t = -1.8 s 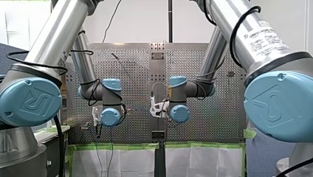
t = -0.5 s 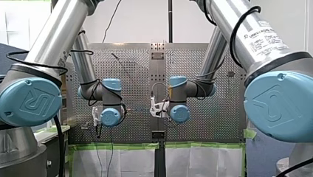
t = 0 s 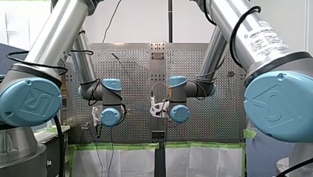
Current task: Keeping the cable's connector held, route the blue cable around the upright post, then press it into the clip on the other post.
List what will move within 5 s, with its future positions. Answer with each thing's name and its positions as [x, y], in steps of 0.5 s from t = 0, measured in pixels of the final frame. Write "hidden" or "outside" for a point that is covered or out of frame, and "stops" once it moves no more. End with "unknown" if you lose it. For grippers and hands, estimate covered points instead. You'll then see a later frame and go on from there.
blue cable with connector: [112, 136] [112, 136] [112, 136] [112, 136] [112, 137] [112, 137] [111, 137] [110, 137] [109, 130] [110, 116] [109, 103]
robot's left gripper: [123, 108] [123, 108] [123, 108] [123, 108] [123, 110] [123, 110] [123, 110] [123, 109] [119, 102] [120, 86] [116, 66]
robot's right gripper: [168, 104] [168, 104] [168, 104] [168, 104] [168, 105] [168, 105] [170, 118] [171, 122] [162, 102] [158, 78] [155, 59]

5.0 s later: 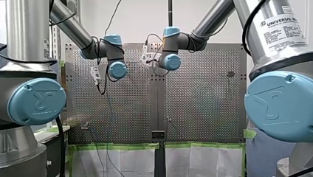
blue cable with connector: [109, 103] [104, 95] [99, 89] [94, 89] [90, 92] [86, 97] [87, 99] [89, 101] [93, 103] [108, 108] [114, 109]
robot's left gripper: [116, 66] [110, 42] [108, 36] [104, 38] [100, 44] [100, 51] [106, 58] [108, 62] [109, 63] [111, 71] [113, 71]
robot's right gripper: [155, 59] [151, 48] [150, 41] [147, 44] [146, 38] [146, 44] [146, 54] [146, 68] [148, 81] [149, 88] [151, 98]

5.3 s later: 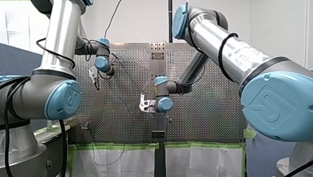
blue cable with connector: [117, 110] [120, 111] [120, 111] [121, 110] [122, 110] [122, 110] [123, 109] [123, 108] [123, 107] [123, 105] [123, 103]
robot's right gripper: [152, 107] [154, 123] [158, 141] [164, 151] [169, 154] [175, 158] [181, 159] [183, 149] [186, 142] [189, 130] [187, 119]

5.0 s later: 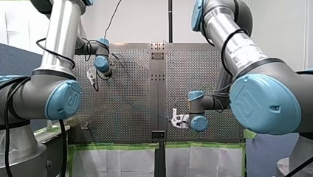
robot's left gripper: [110, 73] [109, 73] [109, 73] [110, 73] [108, 74] [108, 75] [107, 75] [106, 77] [105, 78] [103, 80] [102, 76]
robot's right gripper: [187, 119] [189, 124] [188, 124] [188, 129] stops

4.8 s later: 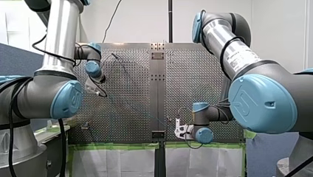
robot's left gripper: [103, 79] [103, 75] [106, 71] [106, 69] [106, 64] [108, 56] [107, 48] [105, 42] [110, 41] [109, 35] [112, 42]

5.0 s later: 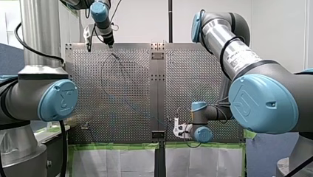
robot's left gripper: [112, 42] [113, 43] [111, 46] [108, 46] [114, 45] [130, 55] [136, 64] [133, 68] [128, 69] [126, 72] [125, 77]

